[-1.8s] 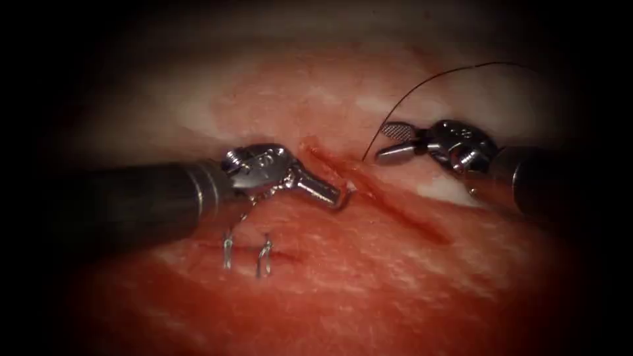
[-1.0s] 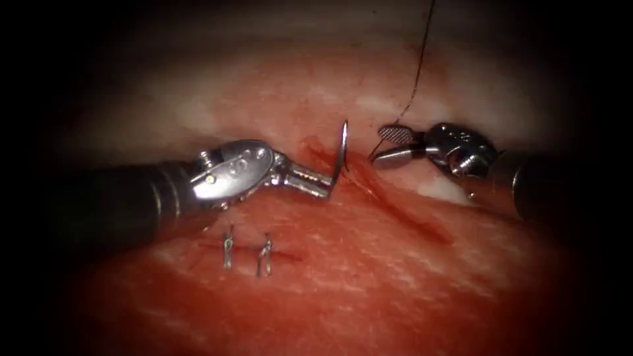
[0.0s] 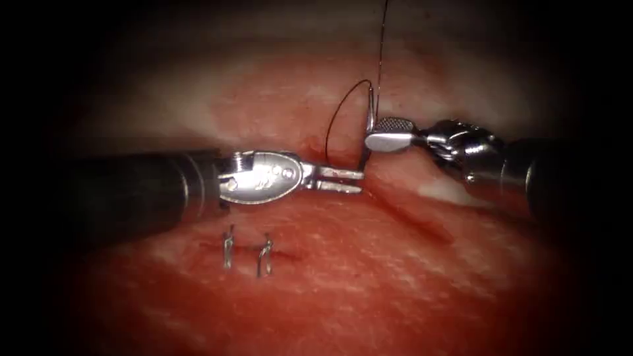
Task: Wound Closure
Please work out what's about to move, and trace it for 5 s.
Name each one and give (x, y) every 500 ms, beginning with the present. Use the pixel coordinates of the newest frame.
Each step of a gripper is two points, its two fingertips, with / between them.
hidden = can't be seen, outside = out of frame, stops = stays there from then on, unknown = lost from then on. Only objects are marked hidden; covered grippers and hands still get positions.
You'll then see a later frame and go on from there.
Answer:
curved suture needle: (369, 132) (372, 137) (374, 142) (377, 146) (377, 148) (383, 156) (383, 162) (383, 166) stops
left gripper: (363, 175)/(361, 190) (366, 183)/(364, 198) (368, 190)/(366, 204) (371, 193)/(369, 208) (371, 195)/(368, 210) (357, 174)/(350, 230) (330, 190)/(325, 209) (335, 174)/(333, 180) (337, 171)/(335, 176) (344, 174)/(342, 177) (349, 176)/(345, 179)
right gripper: (376, 125)/(366, 141) (375, 128)/(365, 141) (373, 130)/(364, 141) (366, 132)/(358, 141) (357, 133)/(351, 139) (361, 133)/(357, 138) stops

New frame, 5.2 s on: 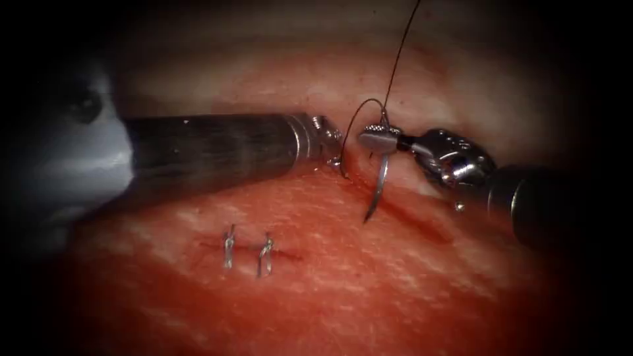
curved suture needle: (383, 168) (383, 165) (380, 159) (381, 162) (381, 162) (381, 161) (374, 154) (367, 145) (366, 152) (367, 160) (367, 162)
black suture thread: (377, 108) (378, 107) (375, 103) (374, 104) (379, 106) (377, 107) (370, 105) (361, 103) (355, 108) (353, 115) (351, 116)
left gripper: (350, 176)/(346, 179) (347, 185)/(343, 204) (350, 175)/(344, 180) (347, 173)/(343, 178) (348, 174)/(344, 179) (342, 182)/(336, 186) (334, 184)/(327, 188) (326, 184)/(317, 190) (320, 184)/(311, 191) stops
right gripper: (363, 129)/(358, 138) (363, 125)/(358, 134) (361, 117)/(356, 126) (362, 120)/(357, 129) (362, 121)/(357, 131) (362, 120)/(357, 130) (358, 111)/(353, 120) (353, 99)/(347, 108) (353, 104)/(347, 114) (355, 114)/(349, 124) (353, 115)/(347, 126)

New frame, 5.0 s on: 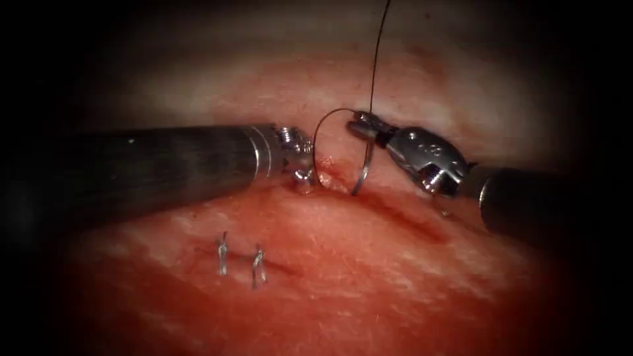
curved suture needle: (367, 162) (346, 168) (342, 162) (345, 160) (351, 157) (352, 154) (354, 150) (355, 149) (356, 147) (356, 144) (351, 141)
black suture thread: (351, 116) (345, 121) (345, 114) (344, 111) (345, 106) (347, 103) (349, 100) (350, 99) stops
left gripper: (315, 186)/(307, 193) (314, 184)/(305, 191) (318, 170)/(310, 176) (293, 156)/(291, 169) (329, 216)/(326, 229) (320, 216)/(317, 227) (311, 216)/(308, 224) (304, 198)/(302, 210) (300, 189)/(300, 204) (304, 185)/(305, 203) (306, 184)/(306, 203)
right gripper: (353, 115)/(347, 126) (332, 120)/(324, 132) (329, 115)/(322, 126) (333, 113)/(326, 124) (338, 110)/(331, 122) (341, 105)/(334, 116) (344, 100)/(337, 111) (346, 98)/(338, 110) (348, 96)/(340, 108) (350, 94)/(342, 104) (344, 91)/(335, 101)

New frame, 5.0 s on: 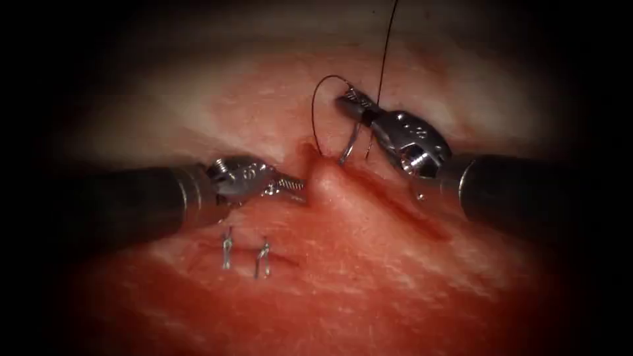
curved suture needle: (351, 141) (350, 141) (349, 143) (348, 145) (347, 150) (344, 155) (344, 161) (339, 166) (331, 170) (330, 169) (347, 170)
black suture thread: (351, 95) (354, 94) (353, 95) (351, 97) (349, 100) (346, 102) (345, 105) (344, 107) (342, 110) (342, 110) (351, 110)
left gripper: (306, 184)/(306, 203) (305, 184)/(306, 202) (304, 184)/(304, 201) (303, 185)/(304, 201) (301, 185)/(302, 200) (298, 186)/(299, 201) (294, 185)/(295, 200) (293, 185)/(296, 199) (295, 184)/(299, 198) (295, 184)/(296, 194) (281, 168)/(280, 190)
right gripper: (344, 91)/(335, 101) (347, 93)/(338, 101) (345, 100)/(337, 107) (342, 108)/(335, 113) (339, 116)/(333, 121) (334, 123)/(328, 127) (332, 131)/(326, 135) (322, 137)/(316, 142) (306, 146)/(301, 151) (304, 146)/(299, 151) (352, 135)/(331, 152)

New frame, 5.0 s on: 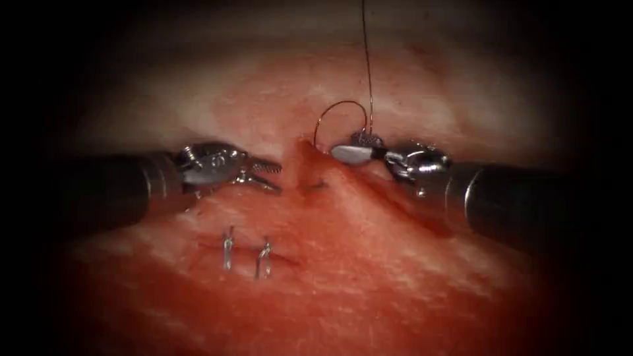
curved suture needle: (347, 170) (350, 170) (347, 176) (342, 180) (325, 178) (308, 176) (296, 172) (285, 168) (274, 163) (273, 165) (267, 172)
black suture thread: (351, 110) (352, 115) (355, 122) (358, 127) (363, 121) (367, 115) (370, 113) (371, 112) (373, 111) (374, 112) (375, 135)
left gripper: (281, 168)/(280, 190) (316, 159)/(300, 222) (329, 168)/(319, 203) (337, 174)/(333, 187) (326, 170)/(321, 181) (315, 165)/(309, 176) (303, 160)/(298, 172) (292, 156)/(286, 169) (280, 151)/(275, 165) (279, 154)/(274, 170) (273, 162)/(268, 178)
right gripper: (352, 135)/(331, 152) (369, 143)/(354, 167) (376, 144)/(358, 170) (381, 145)/(360, 174) (376, 148)/(358, 181) (371, 151)/(355, 188) (360, 158)/(345, 196) (349, 166)/(335, 204) (337, 173)/(324, 213) (329, 173)/(315, 211) (327, 177)/(323, 191)

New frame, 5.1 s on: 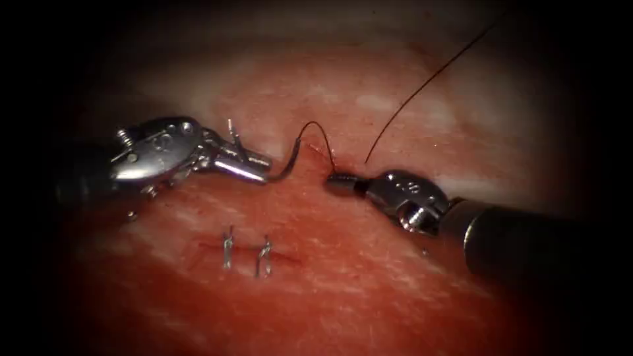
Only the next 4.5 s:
curved suture needle: (266, 174) (241, 185) (218, 157) (208, 142) (215, 148) (213, 149) (207, 139) (204, 133) stops
black suture thread: (376, 140) (367, 161) (365, 162) (364, 164) (354, 176) (339, 194) stops
left gripper: (271, 163)/(266, 180) (245, 175)/(239, 190) (222, 147)/(218, 162) (213, 131)/(209, 147) (218, 137)/(214, 154) (215, 140)/(211, 156) (207, 130)/(203, 147) (204, 124)/(200, 141) (207, 123)/(202, 139) (209, 122)/(204, 138)
right gripper: (327, 178)/(325, 186) (284, 226)/(282, 233) (323, 197)/(312, 227) (341, 173)/(326, 215) (320, 187)/(310, 214) (307, 211)/(300, 226) (331, 188)/(315, 221) (335, 184)/(317, 220) (310, 209)/(301, 227) (295, 223)/(291, 231)

